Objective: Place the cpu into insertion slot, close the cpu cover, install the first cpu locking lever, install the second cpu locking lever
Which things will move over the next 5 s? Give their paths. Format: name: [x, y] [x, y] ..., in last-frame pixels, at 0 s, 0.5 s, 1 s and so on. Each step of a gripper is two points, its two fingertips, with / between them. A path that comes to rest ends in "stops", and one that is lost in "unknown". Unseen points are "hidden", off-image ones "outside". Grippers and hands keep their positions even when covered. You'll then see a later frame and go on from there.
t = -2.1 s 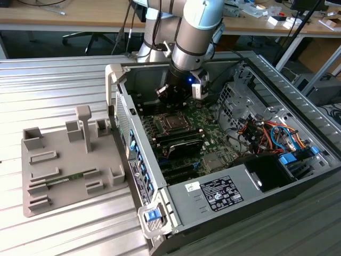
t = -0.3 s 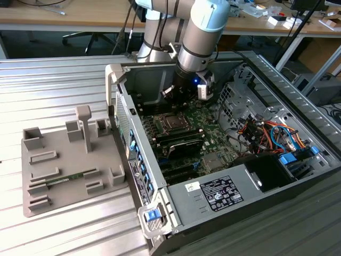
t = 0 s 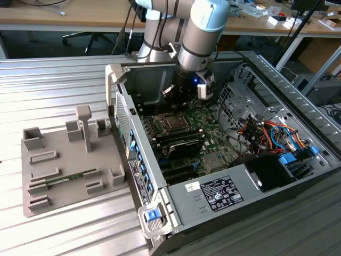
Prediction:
gripper: [175, 111]/[175, 111] [175, 109]/[175, 109] [178, 113]/[178, 113] [182, 119]/[182, 119] [184, 123]/[184, 123] [186, 120]/[186, 120] [187, 116]/[187, 116] stops

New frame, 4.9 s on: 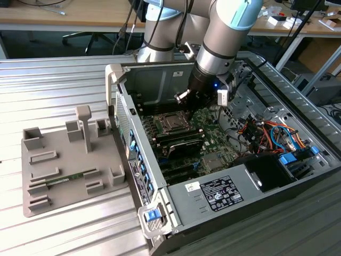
metal CPU locking lever: [190, 122] [190, 122] [190, 122] [190, 122] [190, 122] [190, 123] [189, 123] [187, 124] [183, 125] [181, 127] [179, 128]
gripper: [188, 118]/[188, 118] [189, 118]/[188, 118] [189, 120]/[189, 120] [189, 121]/[189, 121] [190, 124]/[190, 124] [190, 127]/[190, 127] [190, 128]/[190, 128] [185, 130]/[185, 130] [181, 131]/[181, 131] [177, 131]/[177, 131] [174, 132]/[174, 132]

